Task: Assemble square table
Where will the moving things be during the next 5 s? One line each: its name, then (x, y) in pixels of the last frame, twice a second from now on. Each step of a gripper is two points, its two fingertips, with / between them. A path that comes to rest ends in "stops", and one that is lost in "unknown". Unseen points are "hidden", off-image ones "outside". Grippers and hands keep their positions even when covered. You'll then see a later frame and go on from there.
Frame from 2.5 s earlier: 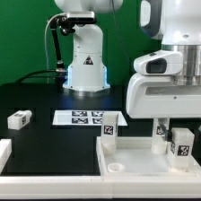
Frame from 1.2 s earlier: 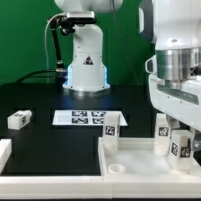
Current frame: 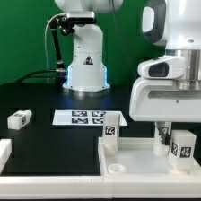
gripper: (168, 145)/outside (175, 145)/(192, 146) (181, 143)/(192, 149) (181, 145)/(196, 152) (171, 145)/outside (167, 148)/outside (175, 148)/(192, 149) (176, 145)/(188, 150) (175, 145)/(185, 152) (172, 144)/outside (162, 147)/(199, 149)

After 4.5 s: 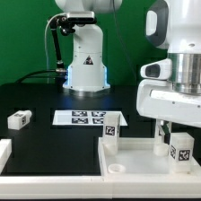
white table leg: (181, 153) (181, 153) (180, 153) (180, 152) (180, 153) (181, 154) (181, 154) (182, 154) (181, 154) (180, 154) (174, 154)
white table leg: (111, 133) (111, 133) (111, 133) (111, 133) (111, 133) (111, 133) (111, 133) (111, 133) (111, 133) (111, 132) (111, 126)
white table leg: (163, 134) (163, 134) (163, 134) (163, 134) (163, 134) (163, 134) (163, 134) (163, 134) (163, 134) (163, 133) (163, 130)
white square tabletop: (146, 160) (146, 160) (146, 160) (146, 160) (146, 160) (146, 160) (146, 160) (146, 160) (146, 160) (145, 159) (140, 155)
gripper: (172, 144)/outside (162, 147)/(199, 149) (168, 148)/(193, 150) (172, 146)/(188, 150) (178, 145)/(184, 151) (173, 144)/(189, 155) (164, 147)/(196, 154) (165, 148)/outside (176, 149)/(191, 152) (182, 148)/(185, 154) (179, 147)/(177, 154)

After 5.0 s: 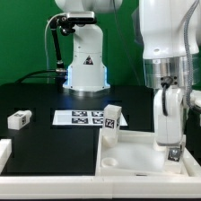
white table leg: (111, 126) (110, 130) stops
gripper: (179, 147)/(177, 154) (178, 144)/(175, 158) (144, 129)/(142, 139) (145, 129)/(143, 140) (109, 108)/(115, 111) (105, 110)/(123, 112) (54, 109)/(80, 110) (40, 112)/(70, 114) (6, 111)/(34, 112) (10, 112)/(37, 112) (1, 115)/(25, 114)

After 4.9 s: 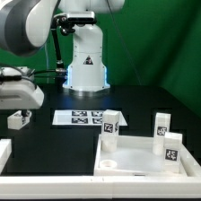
white table leg: (19, 120) (19, 120) (19, 120) (20, 120) (23, 113) (28, 102) (42, 96) (55, 94) (66, 97) (78, 101) (94, 111)
gripper: outside/(24, 115) (1, 116)/(24, 116) (10, 117)/(31, 118) (15, 117)/(25, 118) (15, 117)/(25, 118) (20, 101)/(32, 100) (22, 104)/(33, 104) (49, 84)/(64, 84) (45, 88)/(60, 89) (81, 97)/(97, 97) (78, 97)/(94, 98)

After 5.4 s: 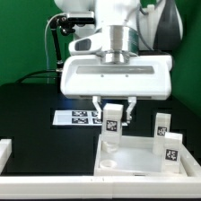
white table leg: (112, 128) (108, 129) (107, 135) (108, 140) (110, 143) (107, 145) (104, 145) (104, 145) (104, 145) (104, 145) (109, 147)
gripper: (106, 121)/(122, 122) (104, 122)/(120, 123) (101, 131)/(117, 132) (101, 133)/(117, 134) (104, 137)/(120, 138) (101, 138)/(121, 139) (93, 138)/(128, 140) (92, 138)/(128, 140) (90, 132)/(126, 132) (91, 141)/(128, 140) (103, 142)/(119, 143)

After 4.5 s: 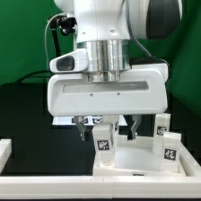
white table leg: (171, 153) (174, 153) (178, 152) (180, 153) (181, 153) (181, 154) (181, 154) (181, 154) (181, 154) (179, 154) (178, 154)
white table leg: (104, 145) (109, 147) (113, 148) (116, 149) (117, 150) (118, 151) (118, 152) (116, 152) (117, 151) (116, 152) (115, 152)
white square tabletop: (138, 157) (141, 157) (143, 158) (145, 159) (145, 159) (146, 159) (146, 160) (146, 160) (145, 159) (144, 159) (143, 159)
gripper: (91, 141)/(128, 140) (103, 142)/(119, 143) (104, 143)/(116, 145) (109, 144)/(113, 148) (110, 143)/(116, 148) (100, 143)/(127, 149) (99, 145)/(136, 144) (110, 144)/(125, 145) (115, 141)/(123, 146) (115, 141)/(121, 149) (106, 144)/(137, 148)

